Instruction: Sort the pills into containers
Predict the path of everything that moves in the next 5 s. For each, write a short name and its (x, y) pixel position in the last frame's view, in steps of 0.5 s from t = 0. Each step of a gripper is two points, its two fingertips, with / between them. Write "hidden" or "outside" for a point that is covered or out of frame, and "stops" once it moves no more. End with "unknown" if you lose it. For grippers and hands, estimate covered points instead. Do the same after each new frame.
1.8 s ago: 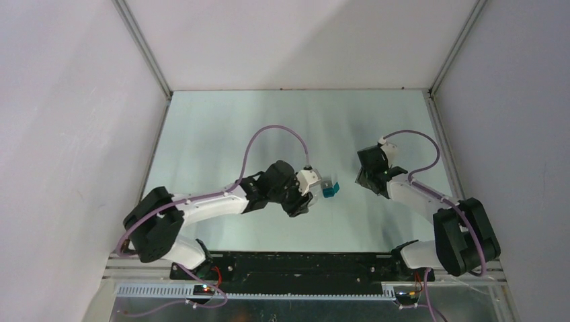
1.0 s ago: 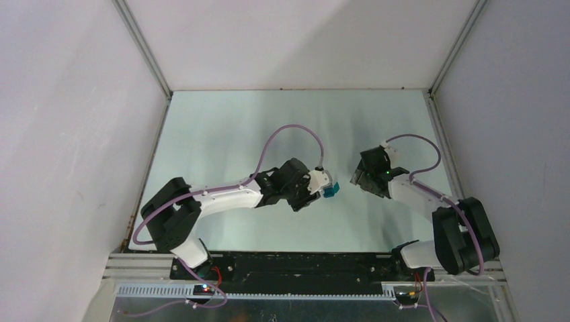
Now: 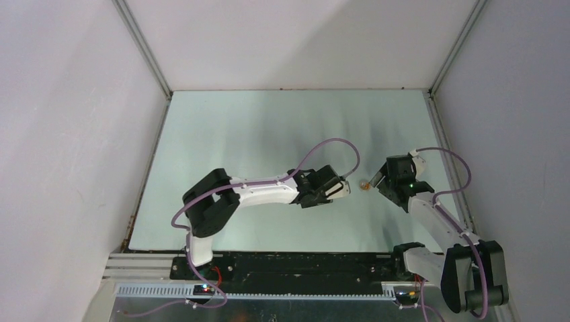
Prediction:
clear pill bottle: hidden hidden hidden hidden hidden hidden hidden hidden hidden (287, 144) (275, 143)
robot's left gripper: (305, 186)/(308, 198) (307, 183)/(309, 195) (308, 181)/(310, 194) (308, 181)/(308, 194) (308, 181)/(308, 194) (309, 180)/(308, 193) (310, 181)/(309, 194) (308, 181)/(308, 194) (296, 172)/(300, 185) (279, 150)/(290, 160) (271, 142)/(284, 150)
robot's right gripper: (375, 182)/(391, 194) (376, 188)/(392, 201) (377, 190)/(392, 202) (378, 191)/(393, 203) (378, 191)/(392, 203) (377, 191)/(391, 203) (377, 191)/(390, 203) (376, 191)/(389, 203) (374, 191)/(388, 203) (370, 191)/(385, 201) (360, 177)/(377, 184)

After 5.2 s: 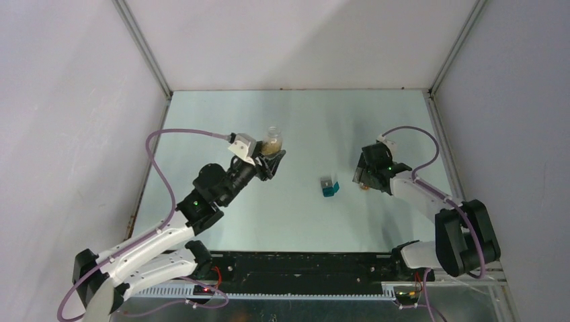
clear pill bottle: (272, 142) (274, 146) (275, 150) (280, 153) (288, 159) (293, 169) (293, 177) (294, 179) (293, 180) (294, 182) (290, 180)
orange bottle cap: (364, 185) hidden hidden hidden hidden (316, 165) (307, 168) (307, 168) (306, 171) (307, 178) (303, 177)
robot's left gripper: (271, 141)/(284, 149) (273, 147)/(285, 155) (275, 149)/(287, 157) (279, 151)/(290, 160) (287, 158)/(297, 168) (289, 166)/(297, 179) (292, 173)/(299, 186) (293, 171)/(299, 185) (291, 174)/(297, 188) (292, 177)/(297, 191) (287, 175)/(293, 189)
robot's right gripper: (359, 178)/(377, 184) (360, 185)/(373, 188) (361, 185)/(372, 188) (361, 185)/(370, 187) (340, 155)/(348, 156) (310, 171)/(317, 169) (304, 173)/(311, 170) (305, 173)/(312, 170) (305, 179)/(311, 175) (306, 185)/(310, 178) (298, 181)/(305, 177)

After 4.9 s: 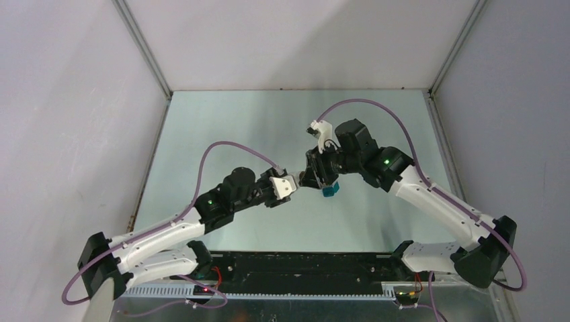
clear pill bottle: (291, 181) (285, 175) (285, 172) (284, 171) (286, 172) (294, 175) (302, 187) (305, 192) (302, 189) (294, 182) (295, 179)
orange bottle cap: (303, 177) hidden hidden hidden hidden (305, 169) (314, 182) (316, 189) (314, 185) hidden hidden
robot's left gripper: (289, 176)/(294, 190) (286, 170)/(292, 184) (286, 166)/(294, 179) (285, 165)/(293, 178) (286, 165)/(294, 178) (287, 168)/(295, 180) (301, 182)/(305, 197) (304, 188)/(306, 203) (303, 186)/(305, 201) (293, 175)/(299, 189) (294, 169)/(301, 183)
robot's right gripper: (300, 183)/(306, 177) (295, 173)/(304, 173) (295, 168)/(304, 169) (294, 165)/(303, 168) (294, 164)/(307, 166) (297, 159)/(319, 159) (311, 184)/(327, 166) (314, 194)/(325, 178) (310, 190)/(316, 182) (300, 176)/(311, 175) (305, 166)/(327, 160)

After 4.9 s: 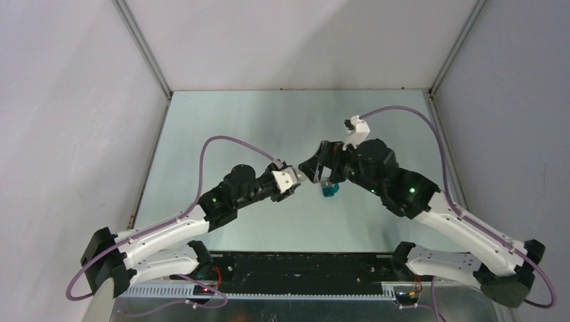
clear pill bottle: (294, 178) (301, 184) (302, 186) (296, 182) (298, 180) (301, 184) stops
robot's left gripper: (294, 169)/(300, 183) (299, 179)/(303, 194) (302, 184)/(304, 199) (295, 177)/(300, 191) (296, 174)/(301, 188) (300, 181)/(304, 196) stops
robot's right gripper: (300, 165)/(323, 162) (308, 192)/(320, 168) (309, 189)/(313, 177) (301, 176)/(310, 175) (305, 165)/(326, 165) (311, 194)/(322, 173) (309, 193)/(317, 178) (303, 181)/(316, 169) (307, 168)/(325, 160) (310, 187)/(323, 170) (308, 194)/(318, 176)

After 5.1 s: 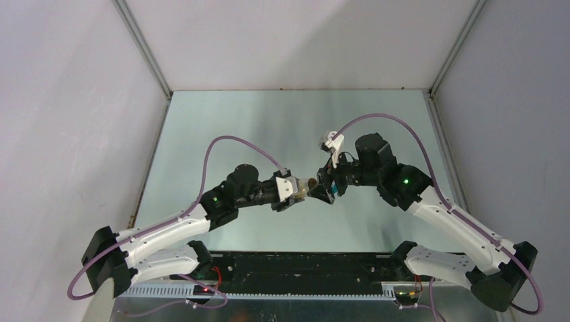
clear pill bottle: (302, 187) (293, 179) (298, 176) (301, 186) (299, 187) (295, 181) (298, 179) (300, 185) stops
orange bottle cap: (313, 183) hidden (308, 170) (311, 183) (311, 182) hidden (308, 175) (311, 181) stops
robot's left gripper: (301, 183)/(304, 198) (293, 176)/(299, 190) (293, 172)/(299, 185) (299, 182)/(302, 197) (301, 185)/(303, 200) (293, 176)/(298, 191) (295, 173)/(300, 187) (300, 181)/(303, 196) stops
robot's right gripper: (308, 192)/(317, 176) (300, 176)/(308, 174) (310, 167)/(329, 158) (311, 200)/(319, 176) (311, 186)/(313, 182) (303, 176)/(310, 174) (301, 165)/(321, 160) (310, 187)/(318, 171) (304, 183)/(310, 176) (299, 164)/(315, 168) (308, 180)/(322, 165)

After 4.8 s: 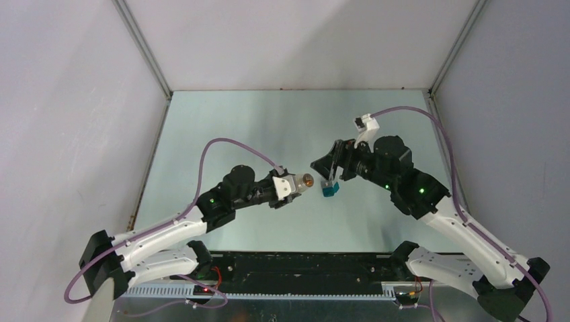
clear pill bottle: (299, 183) (299, 188) (299, 190) (298, 188) (298, 184) (312, 175) (326, 166) (363, 171) (380, 182) stops
orange bottle cap: (308, 180) (309, 184) (310, 187) hidden hidden hidden hidden hidden hidden (384, 176) hidden
robot's left gripper: (297, 178)/(301, 193) (299, 184)/(302, 200) (301, 186)/(303, 202) (301, 185)/(304, 200) (296, 180)/(300, 195) (297, 175)/(302, 189) (290, 165)/(302, 191) (262, 149)/(287, 164) (260, 151)/(285, 163) (249, 150)/(275, 155) (274, 165)/(294, 168)
robot's right gripper: (312, 164)/(329, 159) (303, 195)/(313, 175) (304, 195)/(313, 178) (307, 188)/(310, 184) (297, 177)/(308, 175) (290, 177)/(310, 174) (293, 173)/(306, 171) (369, 161)/(382, 166) (377, 178)/(389, 184) (374, 171)/(394, 180) (357, 163)/(377, 166)

